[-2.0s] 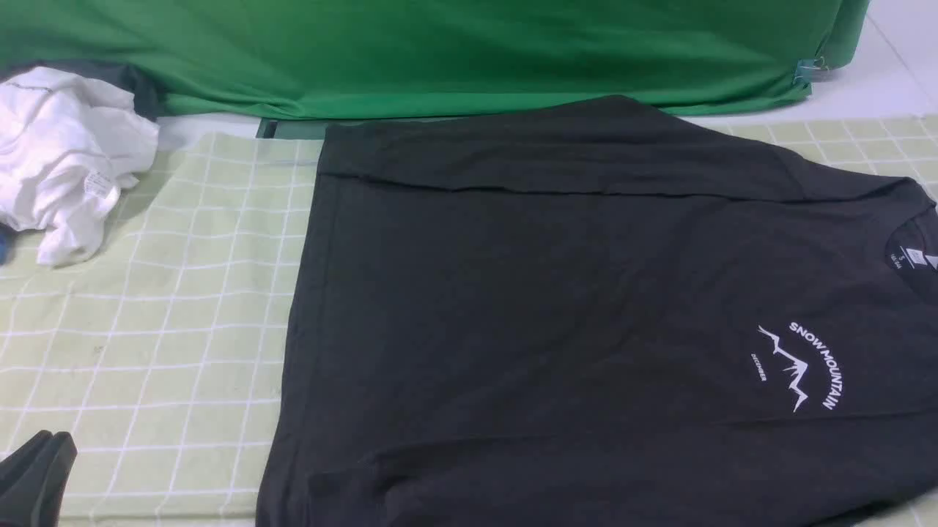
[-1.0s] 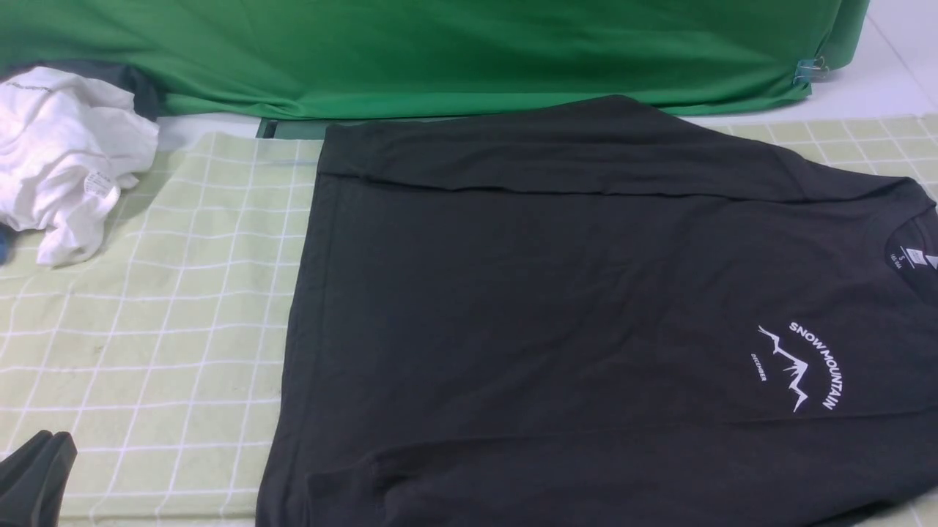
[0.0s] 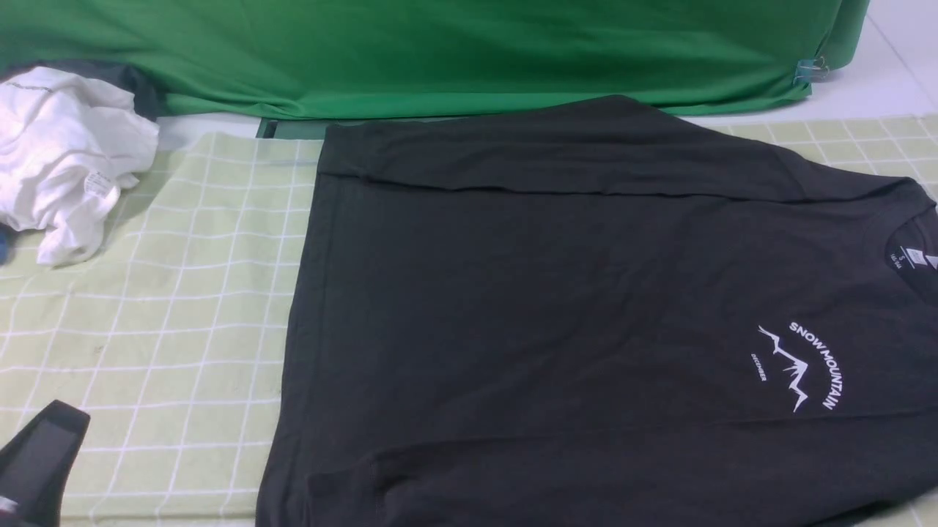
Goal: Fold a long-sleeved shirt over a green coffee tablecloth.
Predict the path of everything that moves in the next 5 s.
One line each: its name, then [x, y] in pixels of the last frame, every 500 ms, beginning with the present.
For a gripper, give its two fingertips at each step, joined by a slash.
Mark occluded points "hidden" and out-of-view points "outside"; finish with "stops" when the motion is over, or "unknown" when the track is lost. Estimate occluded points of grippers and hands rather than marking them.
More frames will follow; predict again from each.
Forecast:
robot's left gripper: [62, 419]/[63, 417] [21, 386]/[20, 383] [112, 298]/[117, 299] [276, 508]/[286, 506] [308, 478]/[356, 482] [303, 464]/[351, 467] [314, 491]/[358, 491] [344, 413]/[346, 413] [357, 197]/[359, 197] [349, 237]/[351, 237] [328, 149]/[352, 140]

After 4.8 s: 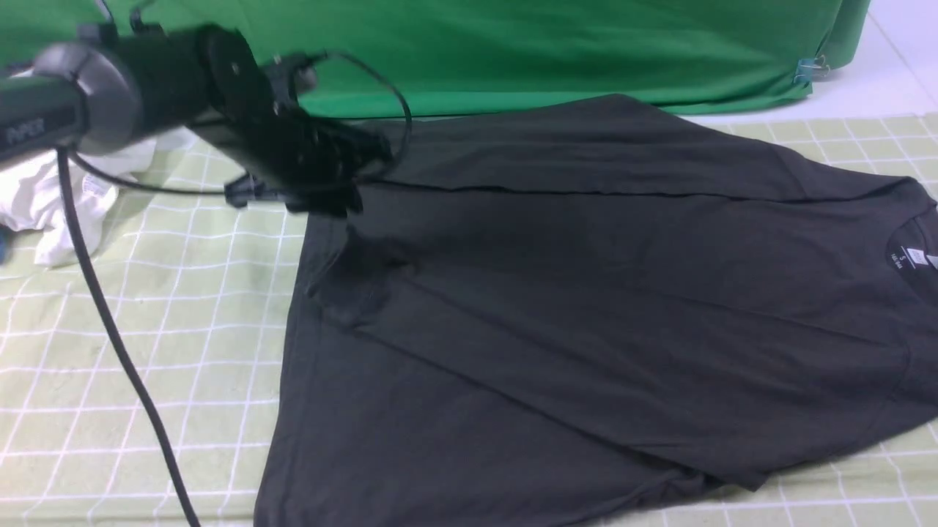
robot's left gripper: [345, 208]/[356, 204] [321, 138]/[349, 117] [353, 180]/[371, 156] [357, 156]/[362, 149] [379, 50]/[380, 48] [348, 161]/[352, 160] [327, 358]/[330, 357] [282, 369]/[322, 364] [195, 420]/[255, 412] outside/[294, 520] outside/[297, 525]

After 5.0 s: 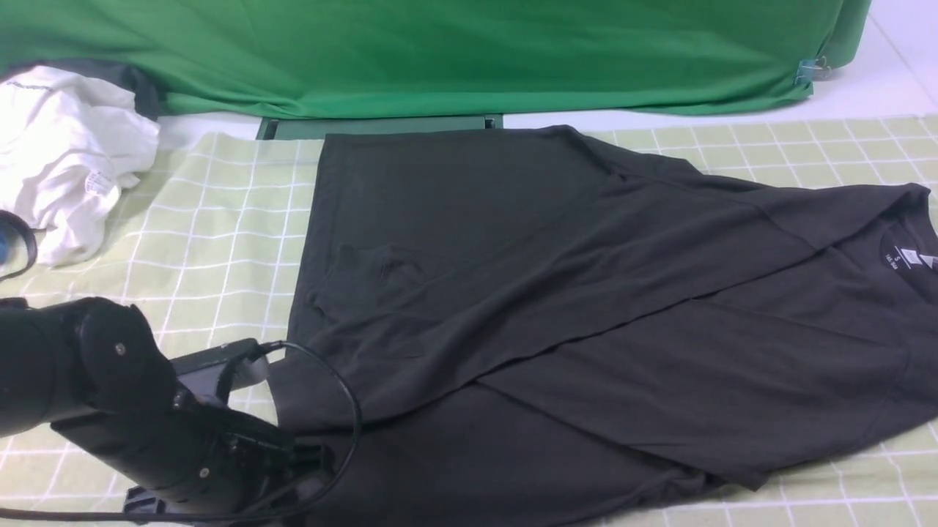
black long-sleeved shirt: [591, 325] [593, 324] [595, 324] [597, 321] [604, 354] [607, 342] [605, 305] [600, 283] [598, 269] [598, 262] [596, 261]
robot's left gripper: outside/[297, 525] [292, 474]/[294, 473] [294, 475]/[296, 475] [298, 442]/[301, 442] [277, 502]/[280, 502] [283, 501]/[286, 501] [338, 263]/[341, 261] [332, 201]/[334, 200] [312, 206]/[314, 205] [325, 187]/[327, 185] [306, 151]/[337, 129]
robot's right gripper: outside outside/[813, 481] [725, 511]/[739, 455] [733, 466]/[735, 460] [794, 512]/[797, 506] [814, 462]/[817, 456] [764, 251]/[768, 248] [714, 199]/[718, 196] [659, 191]/[663, 189] [658, 187]/[663, 183] [633, 158]/[664, 138]

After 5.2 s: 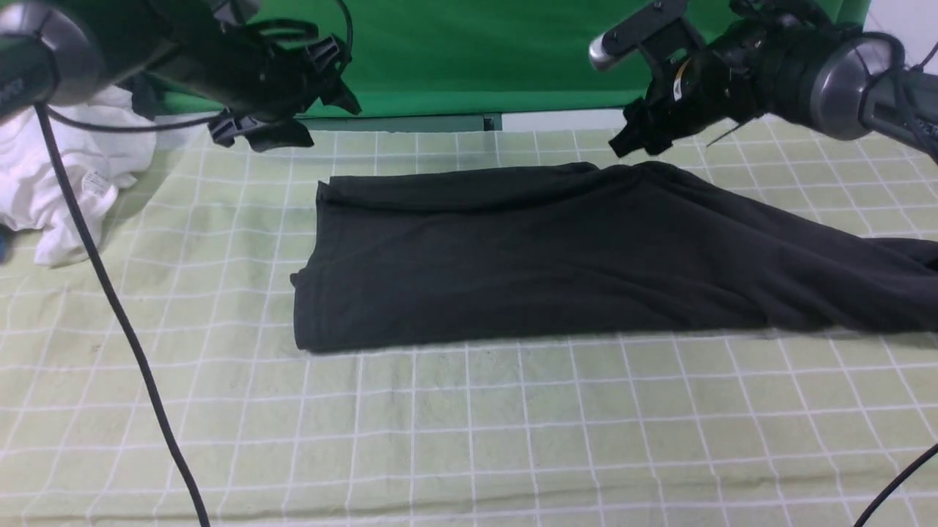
black long-sleeved shirt: [595, 261] [595, 261] [594, 259] [594, 259] [594, 259] [594, 259] [594, 259] [612, 259] stops
robot's left gripper: [312, 133]/[354, 106] [376, 212]/[380, 211] [369, 128]/[370, 128] [349, 48]/[350, 47] [348, 59]/[349, 59] [347, 61]/[348, 61] [347, 64]/[348, 63] [348, 73]/[349, 72] [347, 82]/[351, 81] [347, 100]/[353, 98] [322, 270]/[333, 269]
robot's right gripper: [635, 129]/[666, 109] [683, 151]/[684, 150] [678, 197]/[679, 196] [861, 194]/[861, 194] outside outside outside outside outside outside outside

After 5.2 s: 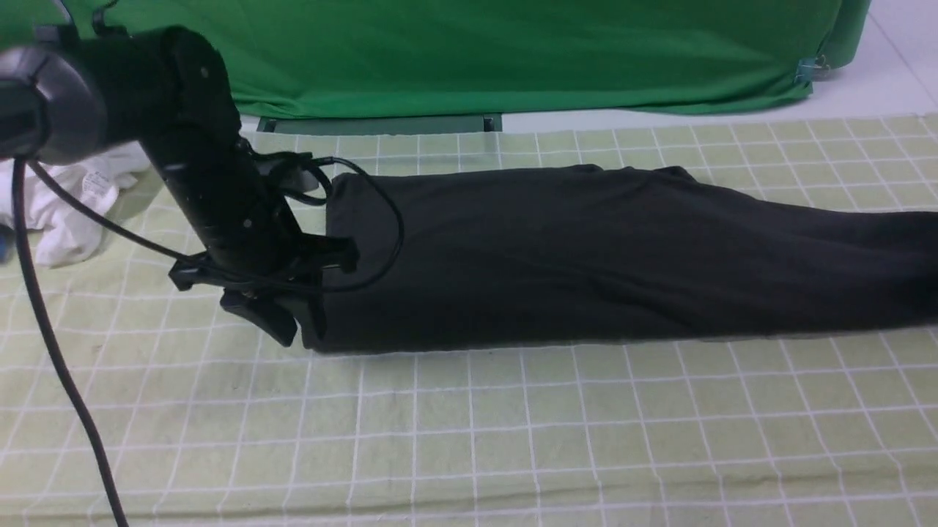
black long-sleeved shirt: [616, 259] [616, 259] [621, 279] [626, 307] [617, 334] [608, 347] [591, 345] [517, 341] [471, 349] stops
robot's left gripper: [296, 334]/[319, 332] [303, 340]/[352, 333] [335, 350]/[340, 349] [308, 342]/[314, 342] [300, 404]/[305, 404] [264, 353]/[310, 355] [270, 226]/[320, 226] [250, 161]/[251, 161] [241, 149]/[246, 147] [237, 183]/[260, 172] [235, 185]/[259, 175]
robot's right gripper: outside outside outside outside outside outside outside [518, 197]/[521, 196] [279, 306]/[317, 294] [420, 293]/[422, 291] [703, 234]/[703, 234]

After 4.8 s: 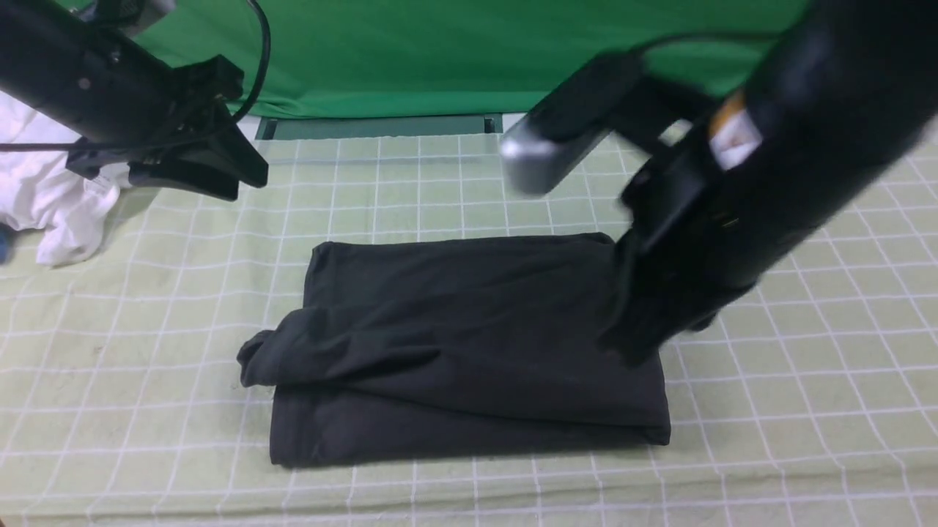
robot's left gripper: [235, 185]/[259, 175] [234, 186]/[258, 176] [233, 178]/[257, 168] [226, 189]/[251, 180] [213, 179]/[238, 170] [225, 155]/[250, 142] [234, 148]/[258, 135] [241, 144]/[264, 130] [196, 120]/[213, 115] [112, 102]/[114, 102] [84, 313]/[86, 313]
robot's right gripper: [598, 321]/[598, 320] outside outside outside outside outside outside outside outside outside outside

